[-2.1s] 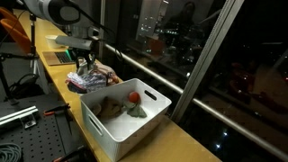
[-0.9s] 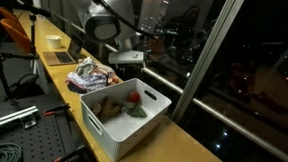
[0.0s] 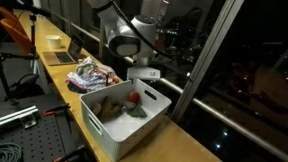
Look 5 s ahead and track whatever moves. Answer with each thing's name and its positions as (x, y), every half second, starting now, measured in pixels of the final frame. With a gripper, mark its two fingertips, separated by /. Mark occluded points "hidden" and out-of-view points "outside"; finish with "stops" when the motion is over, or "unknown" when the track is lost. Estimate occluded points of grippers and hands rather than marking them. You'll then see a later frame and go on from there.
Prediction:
red plush vegetable with green leaves: (135, 105) (135, 105) (135, 105) (135, 105) (135, 106) (138, 108) (139, 101) (137, 81) (124, 70) (116, 81) hidden
gripper: (148, 84)/(133, 84) (143, 91)/(129, 90) (140, 100)/(126, 98) (140, 108)/(127, 106) (137, 110)/(130, 109) (135, 109)/(134, 109) (137, 100)/(136, 100) (137, 70)/(135, 70) (120, 58)/(119, 58) (118, 65)/(112, 66) (130, 72)/(114, 73)

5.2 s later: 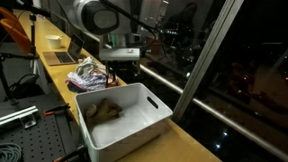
brown plush animal: (103, 112) (103, 113) (104, 114) (104, 115) (111, 119) (117, 115) (113, 96) (109, 76) (105, 65) (104, 79) (103, 81)
gripper: (134, 79)/(116, 80) (125, 94)/(108, 94) (123, 103)/(107, 104) (122, 109)/(107, 109) (123, 114)/(112, 115) (123, 109)/(121, 109) (127, 90)/(127, 90) (119, 59)/(119, 59) (110, 55)/(109, 55) (113, 58)/(104, 60) (116, 58)/(99, 60)

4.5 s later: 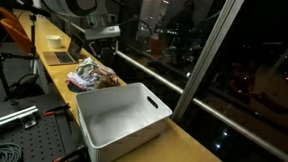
brown plush animal: (104, 80) (103, 81) (103, 81) (103, 81) (103, 81) (103, 81) (105, 85) (108, 88) (110, 89) hidden hidden
purple checkered garment: (87, 81) (86, 81) (86, 81) (86, 81) (86, 81) (86, 82) (84, 80) (85, 79) (87, 81) (94, 80) (106, 70)
peach printed garment: (106, 75) (106, 75) (106, 75) (106, 75) (106, 75) (107, 76) (111, 81) (113, 84) (114, 86) stops
off-white cloth: (86, 67) (86, 67) (86, 67) (86, 67) (86, 67) (86, 70) (91, 84) (95, 87) (101, 90) (106, 87) (105, 90)
gripper: (113, 58)/(103, 60) (116, 58)/(99, 60) (112, 50)/(96, 52) (104, 47)/(88, 47) (98, 56)/(83, 55) (97, 69)/(83, 68) (102, 86)/(88, 84) (104, 88)/(95, 86) (102, 84)/(101, 84) (105, 72)/(105, 72) (125, 46)/(124, 46)

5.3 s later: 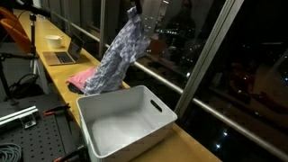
purple checkered garment: (118, 56) (131, 47) (149, 41) (147, 40) (144, 72) (133, 96) (126, 114) stops
gripper: (142, 12)/(141, 12) outside outside outside (172, 0)/(172, 0) (146, 62)/(145, 62) (141, 74)/(134, 72) (130, 59)/(114, 58) (114, 72)/(97, 72) (112, 81)/(97, 82) (113, 90)/(99, 92)

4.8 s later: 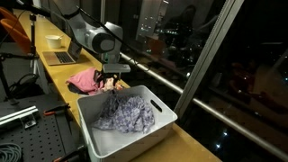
brown plush animal: hidden hidden hidden (110, 90) (120, 79) (131, 67) (137, 54) (136, 47) (135, 39) (132, 41) (124, 60)
purple checkered garment: (126, 115) (127, 115) (128, 116) (128, 117) (130, 115) (133, 113) (139, 114) (136, 112) (133, 111) (129, 112) (125, 121)
peach printed garment: (113, 86) (114, 88) hidden (120, 87) (125, 83) (133, 76) (147, 66) (146, 63) (145, 59) (144, 63) (144, 79)
gripper: (113, 86)/(99, 87) (111, 98)/(98, 99) (114, 99)/(102, 100) (115, 92)/(111, 92) (122, 76)/(121, 77) (139, 57)/(137, 58) (152, 42)/(149, 42) (156, 26)/(152, 27) (157, 6)/(153, 7) (149, 32)/(145, 33) (144, 53)/(141, 52)

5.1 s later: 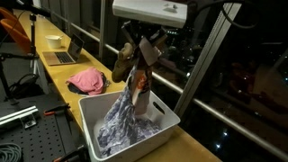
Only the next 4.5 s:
red plush vegetable with green leaves: hidden hidden hidden hidden hidden hidden hidden hidden (128, 89) (129, 83)
brown plush animal: (124, 62) (112, 133) (111, 129) stops
purple checkered garment: (125, 123) (125, 138) stops
peach printed garment: (144, 81) (135, 119) stops
gripper: (144, 55)/(140, 54) (149, 62)/(133, 58) (144, 52)/(124, 50) (132, 60)/(116, 62) (131, 73)/(118, 75) (135, 80)/(124, 83) (135, 91)/(124, 93) (133, 96)/(124, 98) (130, 95)/(126, 96) (129, 78)/(127, 78)

